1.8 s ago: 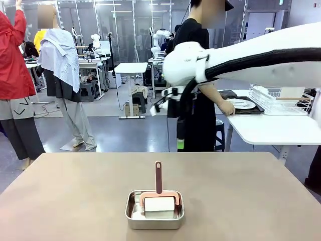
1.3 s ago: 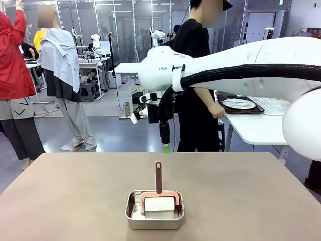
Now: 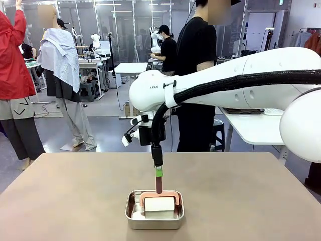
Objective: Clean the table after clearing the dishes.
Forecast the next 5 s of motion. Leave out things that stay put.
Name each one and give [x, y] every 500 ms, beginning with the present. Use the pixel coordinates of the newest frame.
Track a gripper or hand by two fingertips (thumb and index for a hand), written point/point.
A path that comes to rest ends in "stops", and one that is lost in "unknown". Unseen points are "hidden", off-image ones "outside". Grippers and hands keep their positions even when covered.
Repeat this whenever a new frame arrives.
pink lint roller: [159, 195] [159, 195] [159, 195] [160, 190] [162, 181] [165, 172] [187, 166] [196, 165] [198, 165] [200, 165] [199, 171]
dark gray cloth: hidden hidden hidden hidden hidden hidden hidden hidden hidden [226, 88] [227, 80]
white utensil: hidden hidden hidden hidden hidden [235, 102] hidden hidden hidden [239, 83] [234, 76]
human hand on the left: outside outside outside outside outside [250, 70]/[251, 74] outside [251, 92]/[250, 97] [245, 88]/[244, 93] [238, 84]/[237, 88] [234, 78]/[233, 82]
robot's right gripper: [158, 168]/[159, 176] [156, 170]/[157, 179] [159, 172]/[160, 180] [159, 176]/[159, 180] [159, 179]/[159, 179] [164, 161]/[163, 163] [200, 149]/[196, 149] [212, 156]/[208, 154] [211, 156]/[206, 154] [217, 160]/[213, 157] [212, 166]/[209, 162]

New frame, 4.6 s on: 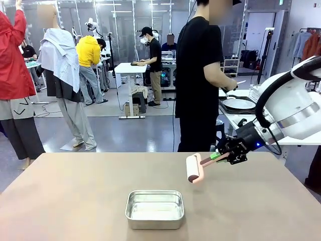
pink lint roller: [200, 165] [199, 172] [199, 178] [212, 178] [237, 181] [264, 185] [270, 174] [271, 166] stops
white plate: [239, 104] [239, 104] [239, 104] [239, 104] [239, 104] [239, 104] [239, 104] [238, 103] [236, 95] [238, 91] [238, 89]
dark gray cloth: [226, 88] [228, 78] [231, 72] [234, 76] [229, 75] [222, 82] hidden [229, 80] [234, 82] [234, 85] [237, 83]
white utensil: [239, 83] [233, 74] [228, 67] hidden [243, 67] [259, 82] hidden hidden hidden hidden hidden
human hand on the left: [236, 83]/[235, 87] [233, 77]/[233, 81] [232, 71]/[232, 76] [229, 73]/[229, 78] [234, 74]/[234, 78] [262, 73]/[260, 78] [258, 87]/[256, 92] [248, 99]/[247, 104] [238, 96]/[235, 101] [235, 91]/[233, 96] [233, 88]/[231, 93]
human hand on the right: outside outside [227, 67]/[229, 70] outside outside outside outside outside [232, 82]/[230, 84] outside [235, 79]/[231, 81]
robot's right gripper: [216, 161]/[212, 158] [212, 167]/[209, 163] [212, 173]/[209, 170] [225, 174]/[221, 170] [253, 176]/[248, 173] [278, 178]/[272, 175] [288, 172]/[282, 169] [285, 151]/[279, 150] stops

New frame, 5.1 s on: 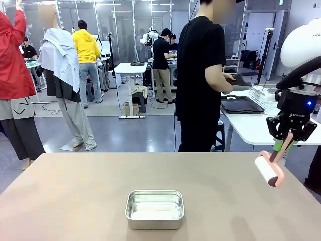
pink lint roller: [272, 164] [230, 139] [180, 151] [171, 150] [170, 152] [157, 170] [152, 185] [155, 192] [157, 193] stops
white plate: [236, 88] hidden [245, 81] [266, 79] [290, 88] [288, 90] stops
human hand on the left: [232, 87]/[229, 92] outside [242, 83]/[238, 89] [263, 77]/[262, 81] [291, 77]/[293, 80] [292, 84]/[294, 87] [269, 99]/[267, 104] [208, 119]/[212, 122] [207, 120]/[211, 123] [205, 120]/[209, 122] [195, 122]/[200, 124]
human hand on the right: [235, 79]/[231, 81] outside outside outside outside outside outside outside outside outside [207, 112]/[208, 114]
robot's right gripper: [285, 151]/[278, 150] [242, 125]/[237, 127] [182, 136]/[181, 140] [171, 136]/[171, 141] [170, 138]/[170, 143] [155, 155]/[154, 159] [154, 170]/[153, 174] [158, 176]/[157, 179] [160, 177]/[159, 180] [160, 169]/[158, 180] [160, 166]/[158, 177]

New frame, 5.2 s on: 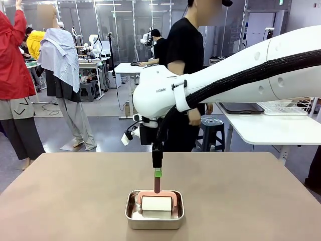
human hand on the left: [190, 123]/[195, 126] [140, 128]/[137, 133] [125, 131]/[123, 136] [132, 138]/[130, 142] [134, 142]/[132, 147] [131, 144]/[129, 149] [126, 144]/[124, 149] [123, 145]/[121, 150] [122, 146]/[120, 151] [121, 148]/[118, 153] [119, 148]/[117, 153]
human hand on the right: [207, 112]/[208, 114] [184, 124]/[186, 128] [174, 131]/[175, 136] [179, 141]/[180, 146] [185, 147]/[186, 151] [183, 148]/[184, 152] [177, 148]/[178, 152] [174, 148]/[176, 152] [173, 148]/[175, 152] [171, 146]/[172, 151] [169, 146]/[170, 150]
robot's right gripper: [160, 164]/[158, 176] [160, 164]/[158, 176] [160, 164]/[158, 176] [160, 159]/[157, 170] [208, 123]/[203, 117] [290, 140]/[295, 121] outside stops

